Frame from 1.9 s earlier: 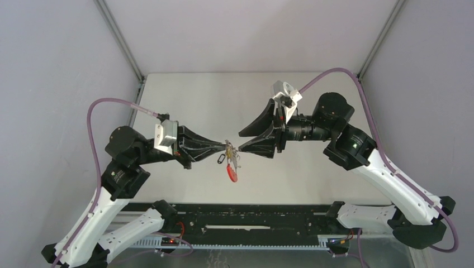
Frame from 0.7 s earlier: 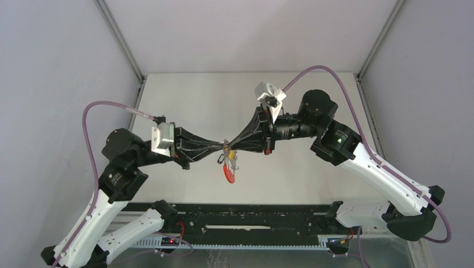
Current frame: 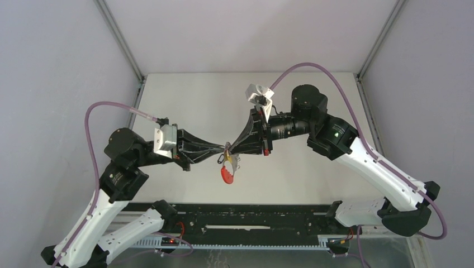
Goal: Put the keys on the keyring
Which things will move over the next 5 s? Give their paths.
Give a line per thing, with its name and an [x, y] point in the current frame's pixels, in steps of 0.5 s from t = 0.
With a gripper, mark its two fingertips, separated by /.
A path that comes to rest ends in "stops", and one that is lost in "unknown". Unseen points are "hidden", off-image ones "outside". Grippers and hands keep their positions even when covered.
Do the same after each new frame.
metal keyring plate with red handle: [230, 162] [230, 161] [230, 162] [229, 163] [230, 166] [227, 172] [228, 174] [229, 170] [229, 166] [230, 162] [230, 158]
key with yellow tag: [227, 155] [228, 156] [229, 157] [228, 158] [230, 161] [230, 169] [231, 171] [231, 167] [231, 162] [230, 158] [230, 155]
robot's left gripper: [225, 148]/[225, 148] [224, 148]/[224, 148] [224, 148]/[224, 148] [224, 148]/[224, 148] [224, 148]/[225, 159] [226, 156]/[226, 163] [225, 162]/[225, 169] [226, 163]/[226, 166] [226, 164]/[226, 164] [225, 147]/[225, 147] [229, 141]/[229, 141]
robot's right gripper: [228, 152]/[228, 152] [236, 151]/[235, 138] [228, 146]/[227, 137] [223, 147]/[222, 146] [228, 150]/[228, 150] [227, 160]/[227, 160] [229, 161]/[229, 161] [226, 163]/[226, 163] [223, 167]/[224, 158] [248, 146]/[250, 131] [238, 144]/[238, 132]

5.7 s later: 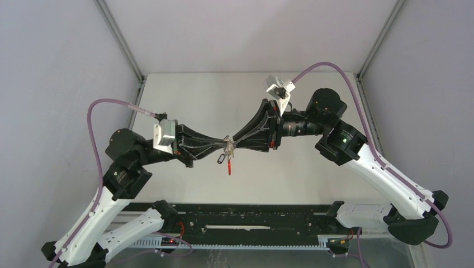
metal keyring plate with red handle: [230, 153] [231, 154] [231, 159] [233, 160] [232, 161] [230, 160] [234, 164] [234, 171] [233, 173] [232, 171] [233, 162]
key with yellow tag: [230, 150] [231, 151] [233, 154] [233, 154] [232, 153] [232, 156] [235, 161] [236, 169] [235, 172] [235, 168] [234, 158]
robot's left gripper: [227, 143]/[227, 143] [227, 143]/[227, 143] [227, 144]/[227, 144] [228, 146]/[228, 146] [227, 146]/[227, 146] [227, 146]/[227, 146] [226, 144]/[227, 151] [229, 152]/[229, 158] [228, 161]/[228, 164] [229, 165]/[229, 165] [229, 148]/[229, 148]
robot's right gripper: [234, 143]/[233, 137] [234, 141]/[234, 141] [234, 142]/[234, 142] [233, 145]/[232, 142] [238, 146]/[236, 137] [228, 148]/[227, 140] [230, 147]/[230, 147] [232, 160]/[232, 160] [231, 162]/[231, 162] [231, 164]/[231, 164] [251, 143]/[254, 131]

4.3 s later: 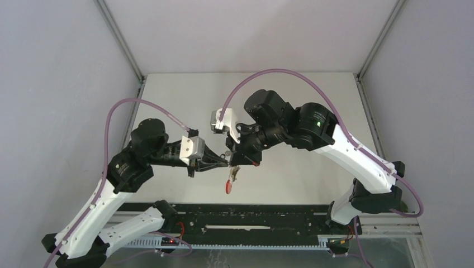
metal keyring plate with red handle: [231, 174] [233, 165] [234, 152] [233, 155] [230, 154] [229, 140] [230, 136] [242, 128] [236, 141] stops
key with yellow tag: [236, 172] [234, 162] [236, 148] [237, 149] [232, 153] [230, 137] [230, 137] hidden hidden hidden hidden
robot's left gripper: [228, 164]/[228, 164] [230, 157]/[230, 157] [231, 137]/[231, 137] [230, 139]/[230, 139] [227, 140]/[227, 140] [224, 127]/[224, 127] [225, 123]/[225, 123] [209, 120]/[221, 151] [222, 156]/[222, 170] [226, 161]/[227, 161] [229, 160]/[229, 160]
robot's right gripper: [230, 163]/[230, 163] [236, 151]/[238, 140] [248, 145]/[248, 134] [235, 144]/[234, 138] [233, 143]/[231, 138] [238, 167]/[243, 140] [222, 152]/[232, 138] [240, 132]/[240, 131] [232, 144]/[232, 144] stops

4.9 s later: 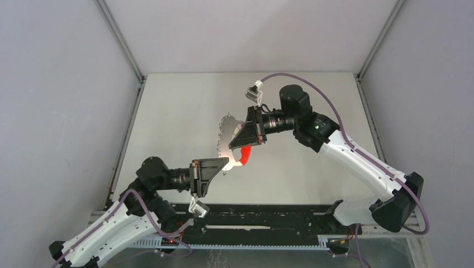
metal keyring plate with red handle: [233, 143] [229, 140] [232, 147] [233, 161] [235, 172] [236, 172] [237, 173] [239, 174] [234, 165] [235, 147] [229, 137]
key with yellow tag: hidden hidden hidden hidden [238, 176] [239, 187] [239, 191] [242, 192] [239, 184] [236, 168] [231, 148]
robot's left gripper: [229, 161]/[229, 160] [225, 158]/[225, 158] [226, 154]/[226, 154] [231, 169]/[231, 169] [230, 171]/[230, 171] [226, 159]/[226, 174] [222, 160]/[222, 168] [216, 155]/[216, 171] [214, 150]/[216, 164] [213, 143]/[217, 155] [221, 130]/[224, 135]
robot's right gripper: [230, 146]/[230, 147] [234, 145]/[239, 145] [268, 148]/[275, 128] [246, 170]/[245, 142] [241, 174]/[238, 156] [236, 164]/[236, 164] [237, 163]/[237, 163] [240, 167]/[240, 167] [232, 157]/[232, 157] [238, 140]/[238, 140] [232, 131]/[232, 131]

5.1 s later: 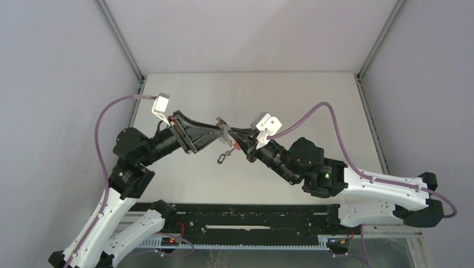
metal keyring plate with red handle: [227, 134] [224, 134] [222, 138] [221, 138] [221, 138] [221, 138] [220, 140] [217, 146] [211, 164] [213, 176] [214, 183]
key with yellow tag: [230, 143] [226, 144] [226, 149] [224, 149] [223, 152] [225, 151] [225, 151] [219, 156] [208, 175] [220, 189] [220, 193]
robot's left gripper: [220, 128]/[222, 131] [214, 124]/[216, 127] [214, 122]/[215, 124] [214, 122]/[214, 122] [212, 121]/[213, 122] [212, 122]/[212, 122] [210, 121]/[210, 121] [208, 128]/[208, 128] [208, 153]/[208, 153] [210, 171]/[210, 171] [212, 171]/[212, 171]
robot's right gripper: [230, 130]/[230, 130] [227, 131]/[227, 131] [224, 132]/[224, 132] [223, 133]/[223, 133] [223, 134]/[223, 134] [224, 134]/[224, 134] [222, 137]/[222, 137] [214, 149]/[217, 144] [221, 170]/[224, 154] [221, 179]/[221, 165] [214, 179]/[214, 172]

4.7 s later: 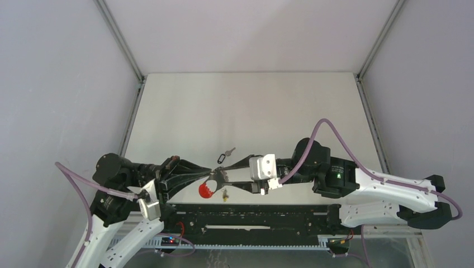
metal keyring plate with red handle: [214, 182] [215, 184] [219, 186] [223, 186] [220, 189] [218, 190] [218, 192] [217, 195] [217, 195] [218, 193] [219, 191]
key with yellow tag: [225, 195] [216, 191] [224, 191] [226, 187] [223, 191] [223, 194] [223, 198] [223, 203] [224, 200] [225, 196] [227, 195]
robot's left gripper: [211, 172]/[211, 172] [213, 171]/[213, 171] [212, 167]/[213, 176] [212, 171]/[212, 179] [216, 175]/[216, 179] [217, 176]/[217, 176] [215, 180]/[215, 180] [214, 181]/[214, 181] [214, 180]/[214, 180] stops
robot's right gripper: [220, 183]/[219, 171] [213, 173]/[213, 173] [216, 177]/[216, 177] [218, 177]/[218, 177] [215, 175]/[215, 175] [216, 179]/[216, 178] [237, 183]/[237, 169] [225, 188]/[225, 176] [219, 184]/[218, 176] [216, 181]/[216, 181] [216, 177]/[216, 177]

